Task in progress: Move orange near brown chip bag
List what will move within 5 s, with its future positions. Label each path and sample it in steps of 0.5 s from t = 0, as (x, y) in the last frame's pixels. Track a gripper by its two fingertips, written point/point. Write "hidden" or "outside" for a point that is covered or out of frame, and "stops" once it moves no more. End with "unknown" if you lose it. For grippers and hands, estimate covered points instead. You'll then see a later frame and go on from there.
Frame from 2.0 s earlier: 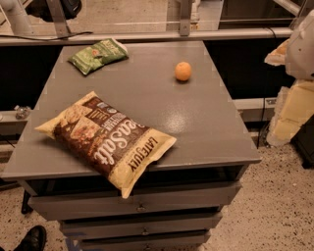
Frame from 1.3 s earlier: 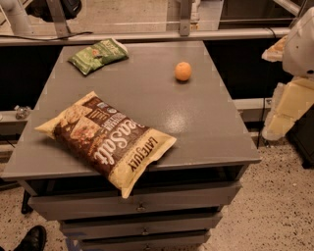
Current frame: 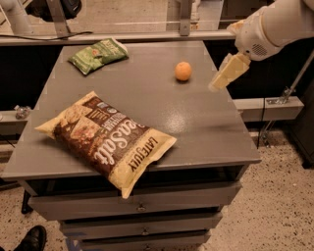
orange: (183, 72) (183, 72) (183, 72) (183, 72) (183, 72) (183, 72) (183, 72) (185, 71) (189, 69) (190, 70) (188, 72)
robot gripper: (211, 89)/(228, 29) (203, 85)/(222, 31) (195, 84)/(218, 36) (187, 85)/(213, 42) (180, 86)/(207, 49) (173, 87)/(200, 55) (169, 84)/(193, 60) (175, 78)/(186, 65) (181, 76)/(190, 64) (181, 78)/(191, 63) (180, 81)/(189, 65)

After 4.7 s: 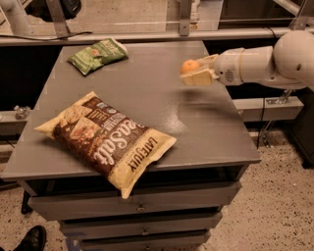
orange: (190, 70) (187, 72) (185, 79) (184, 93) (187, 113) (190, 126) (187, 136) (183, 142) (182, 142) (180, 142) (188, 144)
robot gripper: (182, 78)/(191, 63) (179, 82)/(188, 65) (178, 90)/(185, 72) (178, 104)/(184, 85) (181, 126)/(185, 105) (185, 140)/(188, 117) (183, 150)/(185, 126) (179, 156)/(181, 132) (177, 157)/(180, 133) (176, 158)/(178, 133) (183, 163)/(180, 122)

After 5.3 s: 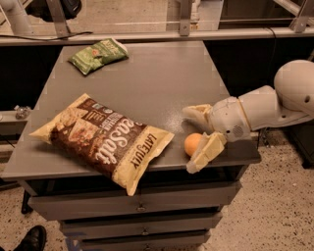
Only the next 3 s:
orange: (196, 145) (199, 145) (200, 147) (199, 149) (201, 150) stops
robot gripper: (190, 169)/(183, 111) (192, 168)/(187, 108) (196, 165)/(193, 104) (201, 163)/(200, 100) (204, 163)/(204, 99) (211, 159)/(214, 93) (227, 149)/(231, 78)

